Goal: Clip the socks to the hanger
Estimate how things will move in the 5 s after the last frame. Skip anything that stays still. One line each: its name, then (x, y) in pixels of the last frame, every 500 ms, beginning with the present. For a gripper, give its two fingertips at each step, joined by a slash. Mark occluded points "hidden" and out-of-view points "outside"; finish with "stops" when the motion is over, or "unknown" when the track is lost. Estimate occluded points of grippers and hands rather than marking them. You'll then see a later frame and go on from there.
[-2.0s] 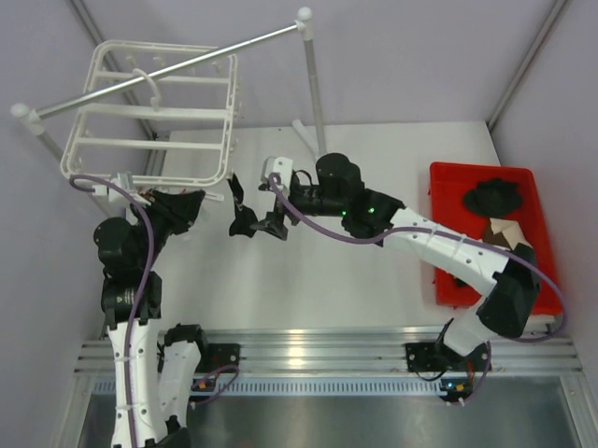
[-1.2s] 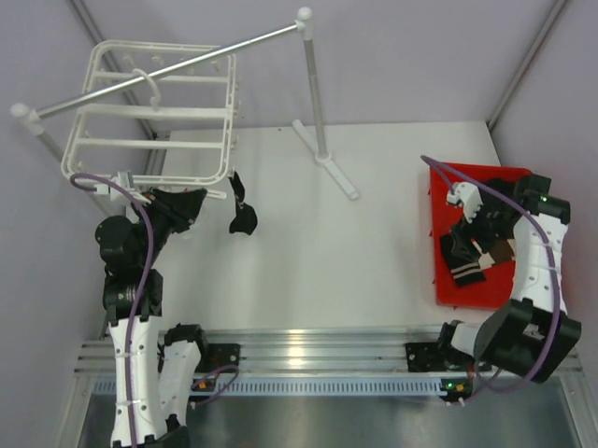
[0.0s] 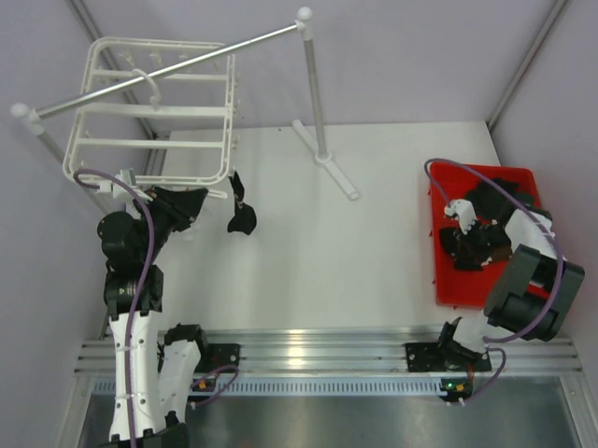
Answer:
black sock with white stripes: (461, 248) (472, 221) (477, 216) (462, 220) (460, 221) (460, 222) (460, 221) (473, 207) (459, 221) stops
robot's right gripper: (459, 258)/(459, 258) (475, 219)/(476, 219) (479, 220)/(479, 221) (449, 201)/(462, 210) (455, 216)/(467, 202) (447, 245)/(450, 231) (448, 236)/(448, 235) (473, 208)/(473, 207) (447, 227)/(448, 226) (441, 215)/(450, 209) (441, 219)/(443, 217)

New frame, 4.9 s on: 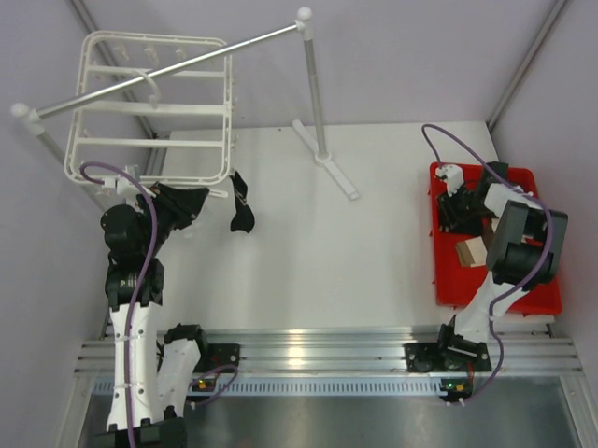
black sock with white stripes: (460, 220) (468, 213) (453, 194) (352, 209) (275, 234) (244, 226) (243, 224) (240, 220) (238, 219) (236, 217) (234, 216)
robot's right gripper: (438, 222)/(444, 217) (455, 210)/(455, 210) (455, 187)/(456, 187) (346, 197)/(346, 196) (265, 229)/(266, 228) (238, 217)/(238, 216) (236, 211)/(237, 210) (233, 207)/(234, 207) (230, 203)/(231, 202) stops

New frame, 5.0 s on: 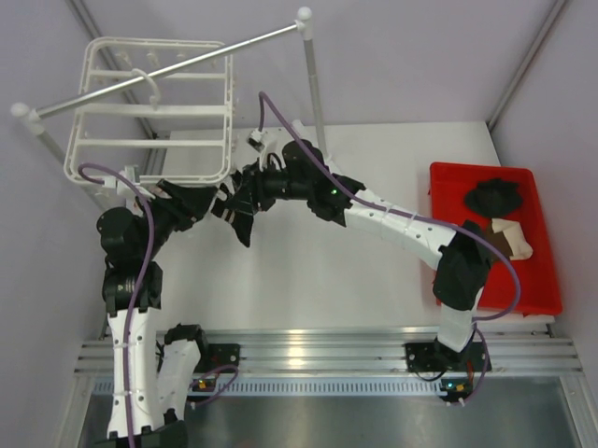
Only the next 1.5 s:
black sock with white stripes: (234, 216) (208, 231) (202, 232) (202, 234)
black sock with white stripes: (241, 202) (234, 206) (231, 220) (233, 212)
robot's left gripper: (201, 195)/(214, 187) (196, 199)/(217, 190) (188, 219)/(220, 223) (178, 241)/(215, 252)
robot's right gripper: (226, 205)/(233, 199) (251, 220)/(266, 201) (330, 210)/(353, 188) (380, 236)/(408, 214)

